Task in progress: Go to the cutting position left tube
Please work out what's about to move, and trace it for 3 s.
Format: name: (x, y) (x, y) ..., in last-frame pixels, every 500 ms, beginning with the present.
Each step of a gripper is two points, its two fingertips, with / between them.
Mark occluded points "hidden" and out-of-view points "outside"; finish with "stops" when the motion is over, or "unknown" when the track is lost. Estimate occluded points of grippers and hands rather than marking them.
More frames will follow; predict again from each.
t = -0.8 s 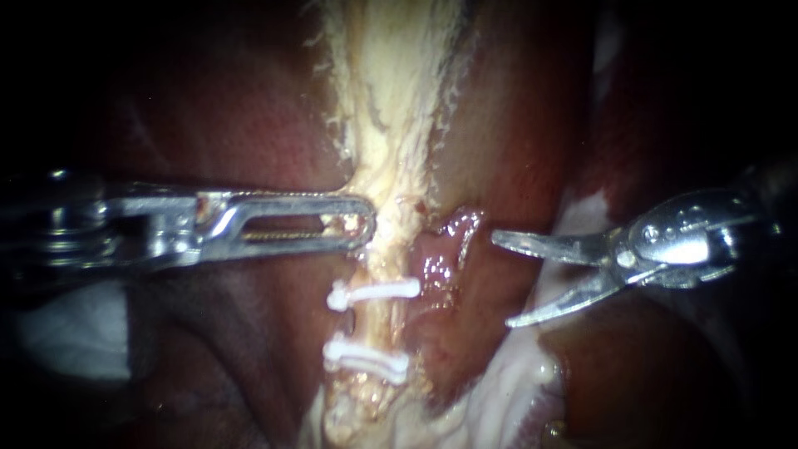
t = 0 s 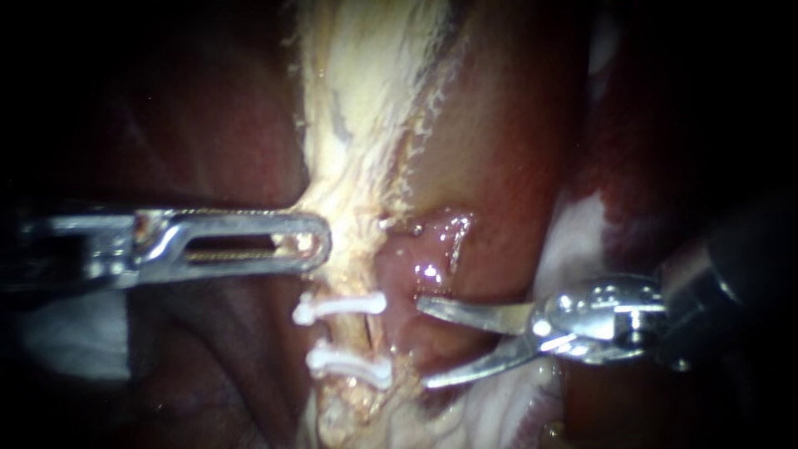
left gripper: (330, 241)/(327, 248) (325, 243)/(321, 250) (320, 245)/(316, 253) stops
right gripper: (418, 302)/(423, 383) (387, 309)/(390, 385) (355, 317)/(357, 387) (325, 324)/(326, 389) (298, 326)/(301, 391) (271, 329)/(277, 392) (254, 331)/(262, 393)

